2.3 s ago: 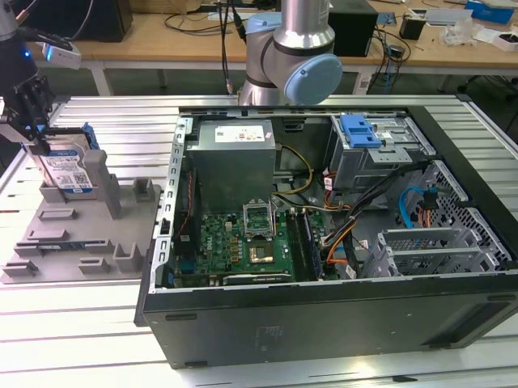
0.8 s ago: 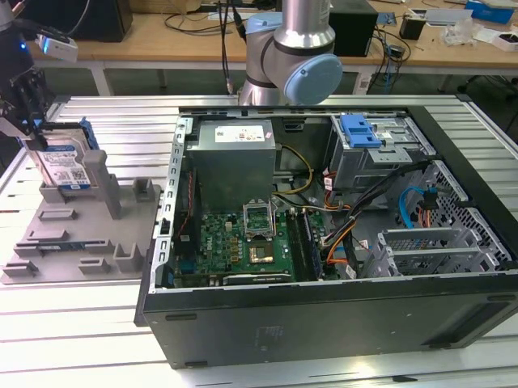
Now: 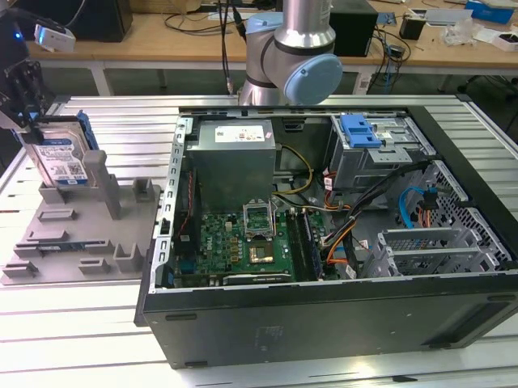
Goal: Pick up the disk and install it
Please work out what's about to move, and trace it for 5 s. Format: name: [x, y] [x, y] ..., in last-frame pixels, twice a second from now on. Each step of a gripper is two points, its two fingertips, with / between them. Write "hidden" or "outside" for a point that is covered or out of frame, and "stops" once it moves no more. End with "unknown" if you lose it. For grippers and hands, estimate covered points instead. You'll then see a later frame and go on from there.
hard disk in blue caddy: [62, 154] [60, 151] [58, 148] [56, 143] [53, 138] [49, 131] [46, 124] [42, 117] [38, 109] [34, 101] [28, 89]
gripper: [39, 132]/[32, 142] [37, 129]/[30, 139] [34, 125]/[27, 135] [32, 120]/[25, 130] [28, 113]/[20, 123] [24, 106]/[16, 115] [20, 99]/[12, 108] [16, 92]/[8, 101] [11, 82]/[2, 91] [6, 73]/outside outside

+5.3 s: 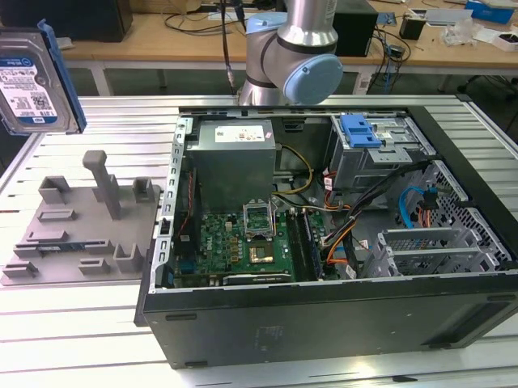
hard disk in blue caddy: [23, 82] [18, 71] [16, 67] [16, 66] [18, 66] [22, 67] [28, 68] [37, 70] [47, 71] [57, 72] [67, 74]
gripper: outside outside outside outside outside outside [0, 38]/outside [9, 39]/outside [18, 41]/[8, 49] [28, 42]/[19, 51] [37, 43]/[28, 52]

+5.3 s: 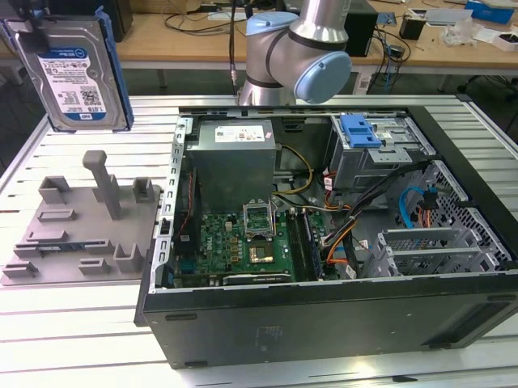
hard disk in blue caddy: [73, 74] [84, 76] [93, 78] [103, 80] [114, 81] [127, 84] [143, 87] [158, 90] [169, 92] [185, 95] [201, 99]
gripper: [44, 44]/[35, 53] [56, 45]/[48, 54] [65, 47]/[57, 56] [77, 49]/[70, 58] [87, 50]/[80, 60] [101, 53]/[94, 62] [116, 56]/[111, 66] [130, 58]/[126, 68] [145, 61]/[141, 71] [157, 63]/[153, 73] [175, 66]/[173, 77]

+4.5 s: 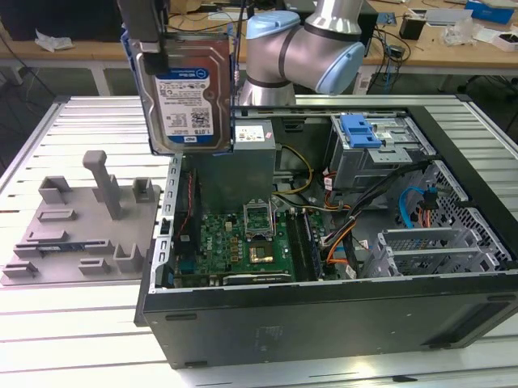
hard disk in blue caddy: [185, 95] [201, 99] [217, 102] [231, 106] [248, 112] [261, 116] [277, 122] [294, 129] [308, 135] [317, 139] [326, 143]
gripper: [157, 63]/[153, 73] [175, 66]/[173, 77] [190, 69]/[189, 81] [205, 74]/[205, 85] [219, 78]/[219, 90] [232, 82]/[233, 95] [249, 88]/[251, 101] [264, 93]/[267, 107] [281, 100]/[284, 115] [297, 108]/[302, 123] [310, 114]/[316, 131]

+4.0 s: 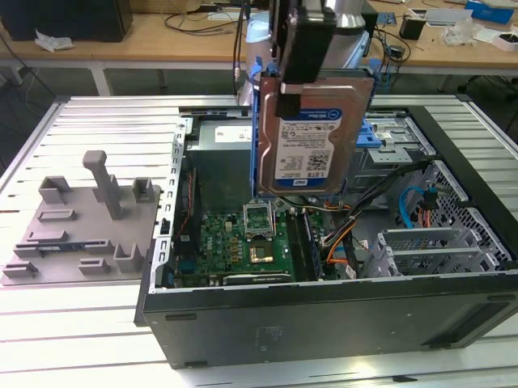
hard disk in blue caddy: [308, 135] [317, 139] [326, 143] [334, 147] [343, 151] [345, 152] [345, 152] [345, 152] [346, 152] [349, 153] [359, 155]
gripper: [281, 100]/[284, 115] [297, 108]/[302, 123] [310, 114]/[316, 131] [314, 116]/[320, 133] [314, 116]/[320, 133] [314, 116]/[320, 133] [314, 116]/[321, 133] [314, 116]/[321, 133] [314, 116]/[321, 133] [317, 117]/[324, 134] [327, 118]/[334, 135]

